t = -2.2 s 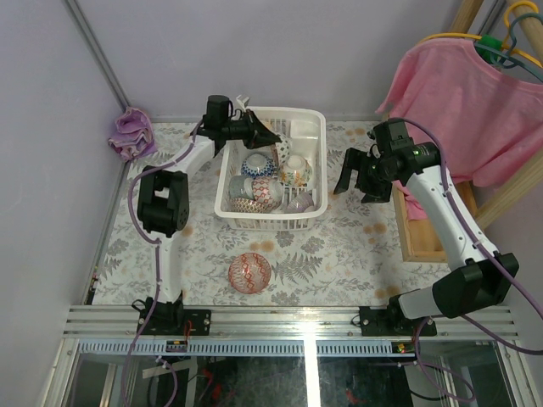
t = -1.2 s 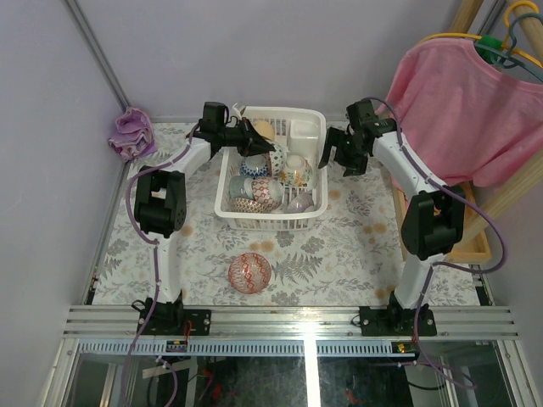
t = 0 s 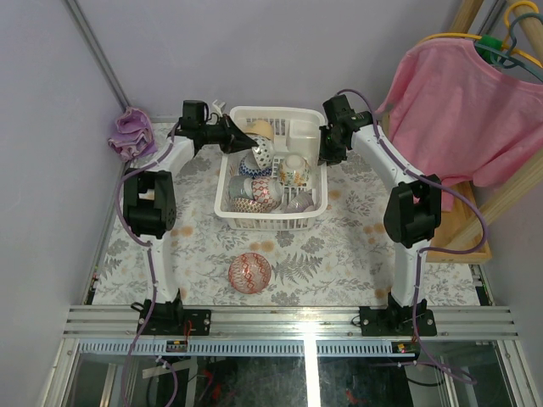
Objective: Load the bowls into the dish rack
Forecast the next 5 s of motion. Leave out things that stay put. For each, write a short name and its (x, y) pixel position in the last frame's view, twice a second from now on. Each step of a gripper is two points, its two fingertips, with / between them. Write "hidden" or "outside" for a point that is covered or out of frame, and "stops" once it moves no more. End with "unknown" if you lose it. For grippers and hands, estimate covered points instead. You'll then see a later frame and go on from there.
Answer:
white bowl with dark dots: (262, 152) (259, 151) (257, 157) (258, 168) stops
robot's left gripper: (253, 143)/(254, 142) (249, 144)/(250, 142) (237, 148)/(238, 147) (233, 149)/(235, 146) (222, 139)/(228, 134) (245, 148)/(254, 144) (251, 175)/(263, 172) (281, 177)/(293, 175) (292, 192)/(303, 191) (293, 203)/(301, 202) (298, 202)/(301, 201)
robot's right gripper: (321, 164)/(325, 165) (321, 164)/(325, 165) (321, 164)/(324, 165) (320, 164)/(324, 165) (317, 166)/(327, 167) (313, 163)/(334, 166) (323, 163)/(343, 167) (330, 173)/(351, 176) (335, 177)/(356, 182) (334, 180)/(355, 185) (333, 183)/(354, 188)

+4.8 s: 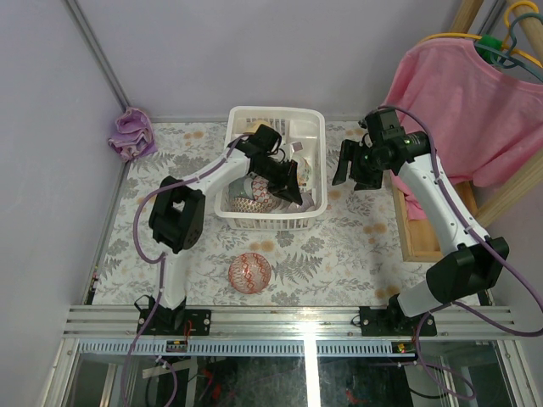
robot's left gripper: (298, 202)/(301, 202) (299, 200)/(302, 199) (303, 188)/(304, 187) (304, 172)/(304, 171) (295, 168)/(300, 166) (305, 190)/(317, 190) (298, 200)/(312, 201) (302, 206)/(316, 208) (302, 205)/(316, 207) (302, 203)/(318, 205) (289, 207)/(307, 207)

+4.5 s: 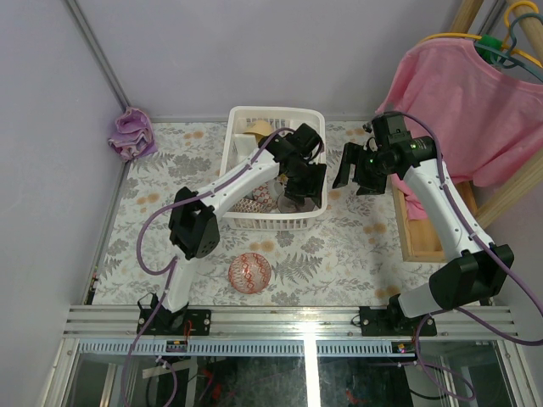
lilac striped bowl: (296, 202) (296, 202) (296, 202) (296, 201) (294, 201) (292, 201) (294, 201) (294, 185) (307, 180) stops
robot's left gripper: (302, 203)/(318, 205) (289, 207)/(306, 207) (291, 202)/(309, 203) (295, 194)/(315, 195) (297, 199)/(317, 199) (300, 202)/(312, 203) (308, 199)/(310, 199) (304, 179)/(306, 179) (315, 167)/(316, 166) (308, 166)/(308, 165) (305, 168)/(305, 166)

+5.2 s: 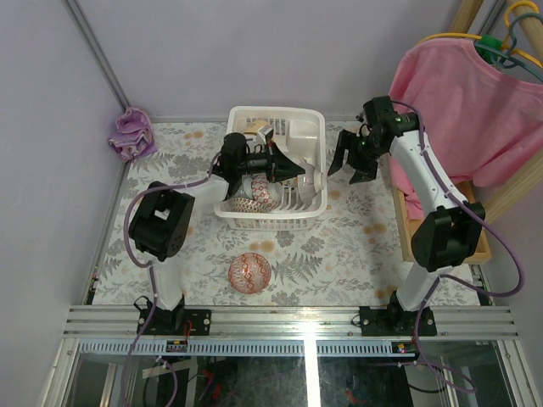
lilac striped bowl: (309, 181) (302, 185) (299, 187) (302, 186) (305, 186) (305, 186) (305, 188) (303, 190) (301, 191) (297, 192) (295, 192)
robot's left gripper: (304, 170)/(304, 169) (302, 170)/(303, 169) (295, 175)/(295, 174) (300, 175)/(300, 174) (301, 173)/(301, 172) (302, 174)/(302, 173) (300, 176)/(300, 175) (298, 178)/(298, 177) (294, 181)/(295, 180) (290, 183)/(291, 182) (286, 185)/(287, 184)
robot's right gripper: (329, 174)/(350, 182) (310, 163)/(325, 166) (307, 169)/(320, 171) (307, 171)/(320, 173) (306, 171)/(319, 173) (304, 173)/(317, 175) (302, 177)/(315, 178) (302, 184)/(313, 184) (302, 185)/(314, 186) (303, 187)/(312, 188) (304, 188)/(309, 188)

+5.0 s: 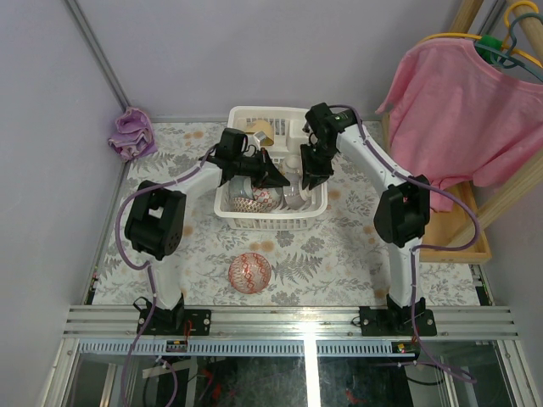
robot's left gripper: (286, 185)/(287, 184) (285, 185)/(285, 184) (283, 186)/(284, 186) (283, 198)/(284, 197) (282, 198)/(285, 196) (278, 195)/(285, 192) (274, 186)/(284, 182) (269, 165)/(282, 160) (249, 174)/(278, 164) (256, 235)/(286, 234) (264, 258)/(284, 261)
robot's right gripper: (304, 188)/(309, 188) (302, 187)/(306, 187) (301, 188)/(307, 188) (300, 182)/(309, 182) (301, 187)/(309, 187) (301, 190)/(310, 191) (298, 189)/(311, 189) (299, 172)/(320, 175) (323, 162)/(344, 168) (333, 173)/(355, 180) (335, 178)/(357, 184)

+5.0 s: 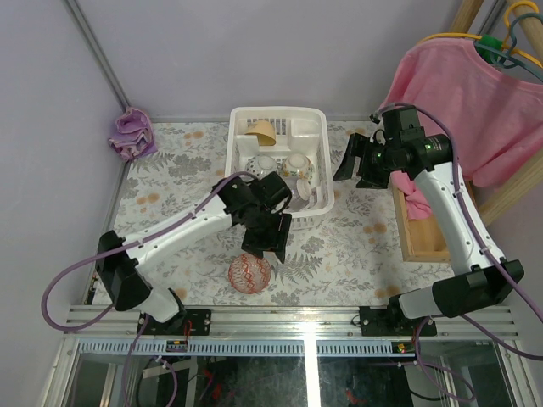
red patterned bowl: (249, 273) (249, 273) (249, 273) (249, 273) (249, 273) (249, 274) (245, 274) (239, 273) (241, 274) (262, 270) (301, 228)
robot's left gripper: (264, 259)/(284, 261) (253, 276)/(275, 281) (264, 276)/(282, 280) (267, 277)/(281, 280) (268, 276)/(277, 279) (268, 274)/(277, 277) (254, 280)/(263, 283) (245, 285)/(255, 288) (254, 285)/(256, 286) (280, 274)/(281, 275) (311, 230)/(312, 230)

